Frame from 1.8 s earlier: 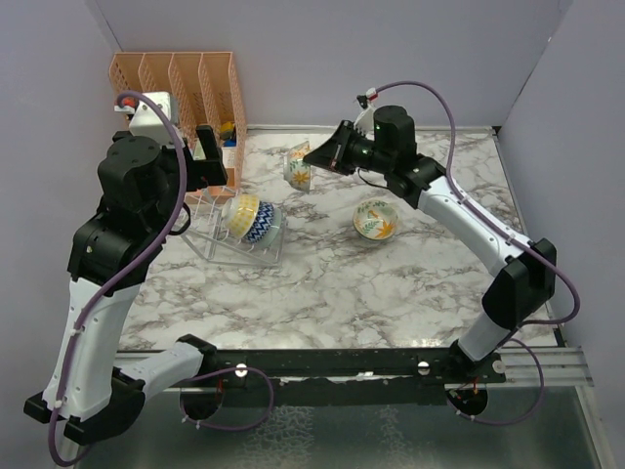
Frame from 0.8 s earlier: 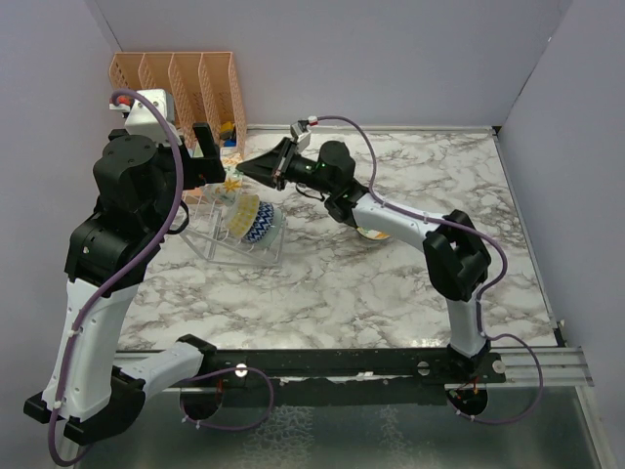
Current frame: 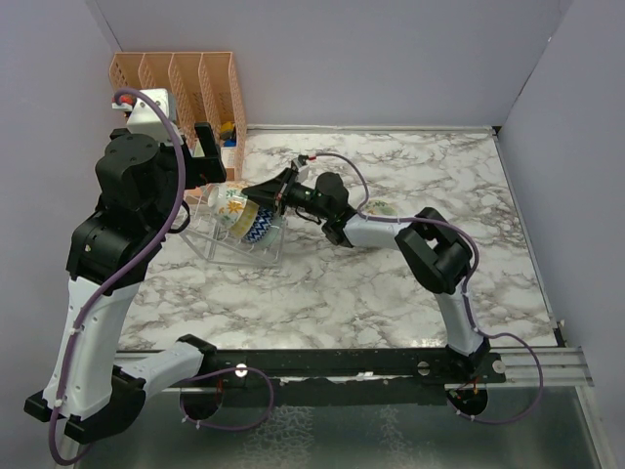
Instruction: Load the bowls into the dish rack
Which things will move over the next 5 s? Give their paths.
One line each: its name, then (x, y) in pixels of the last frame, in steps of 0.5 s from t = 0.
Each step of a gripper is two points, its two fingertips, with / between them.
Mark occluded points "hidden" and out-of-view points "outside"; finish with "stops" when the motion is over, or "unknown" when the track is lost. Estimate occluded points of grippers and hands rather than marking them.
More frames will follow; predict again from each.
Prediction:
white bowl with orange flowers and green leaves: (375, 221) (375, 221) (375, 221) (375, 221) (375, 221) (375, 221) (375, 221) (375, 221) (376, 222) (365, 213) (310, 172)
robot's right gripper: (243, 192)/(243, 193) (243, 197)/(243, 200) (243, 199)/(244, 207) (254, 206)/(259, 214) (314, 193)/(328, 197) (346, 233)/(363, 231) (350, 227)/(364, 225) (354, 226)/(363, 225) (355, 221)/(358, 221) (354, 203)/(355, 203) (313, 163)/(314, 164)

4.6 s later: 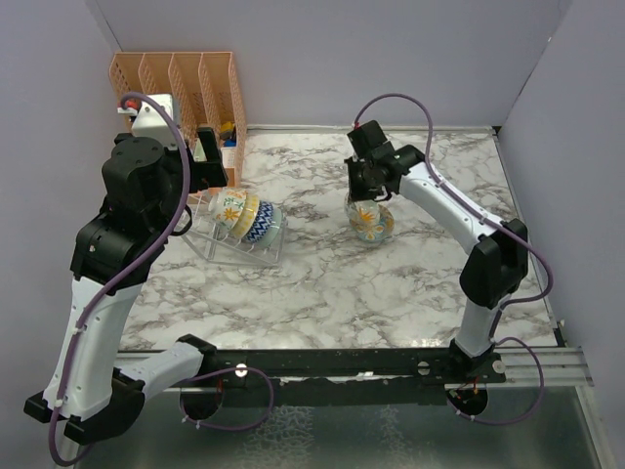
white bowl with orange flowers and green leaves: (363, 211) (302, 165) (232, 163) (217, 169) (214, 195) (214, 201) stops
robot's left gripper: (170, 153)/(219, 151) (163, 148)/(214, 145) (152, 138)/(204, 134) (152, 139)/(204, 134) (154, 141)/(206, 137) (155, 142)/(207, 138) (157, 142)/(209, 139) (159, 143)/(210, 139) stops
robot's right gripper: (352, 199)/(353, 199) (305, 160)/(306, 160) (245, 154)/(246, 155) (231, 160)/(231, 161) (228, 185)/(228, 186) (228, 194)/(228, 195) (225, 194)/(226, 201) (232, 199)/(235, 207) (273, 197)/(286, 205) (348, 216)/(366, 218) (352, 228)/(366, 227)

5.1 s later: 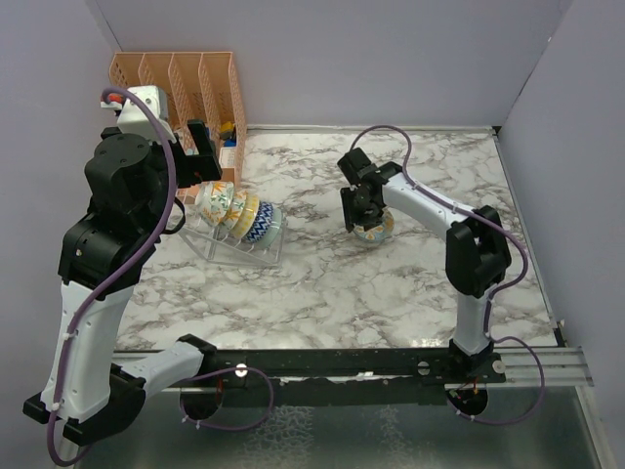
blue and orange patterned bowl: (371, 223) (375, 224) (380, 225) (351, 207) (278, 163) (216, 162) (204, 178) (195, 194) (196, 197) stops
robot's left gripper: (162, 145)/(213, 142) (160, 146)/(211, 142) (160, 146)/(211, 143) (157, 147)/(208, 144) (144, 138)/(198, 133) (141, 136)/(195, 131) (140, 137)/(195, 132) (142, 138)/(196, 133) (145, 140)/(198, 135) stops
robot's right gripper: (351, 231)/(365, 229) (354, 235)/(364, 233) (362, 225)/(364, 225) (340, 201)/(342, 201) (284, 148)/(285, 148) (218, 156)/(218, 157) (212, 161)/(212, 162) (209, 179)/(210, 180) (211, 185)/(211, 186) (212, 189)/(212, 191) (208, 190)/(209, 195)

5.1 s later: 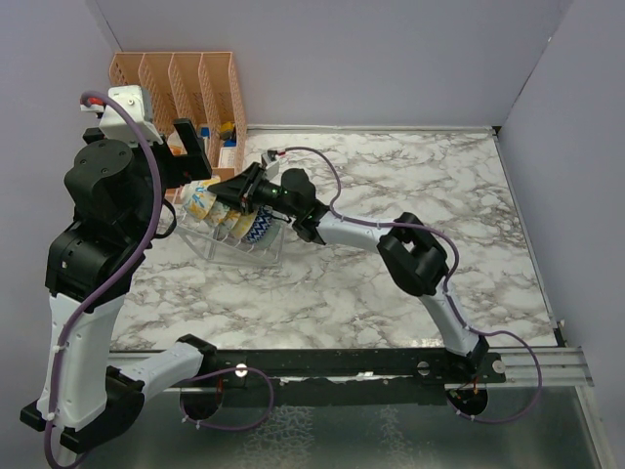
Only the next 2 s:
robot's left gripper: (148, 142)/(201, 138) (151, 142)/(203, 137) (195, 144)/(241, 143) (221, 158)/(262, 149) (217, 164)/(257, 152)
robot's right gripper: (208, 191)/(210, 196) (224, 198)/(226, 204) (256, 181)/(264, 184) (350, 186)/(375, 189) (365, 190)/(398, 192)

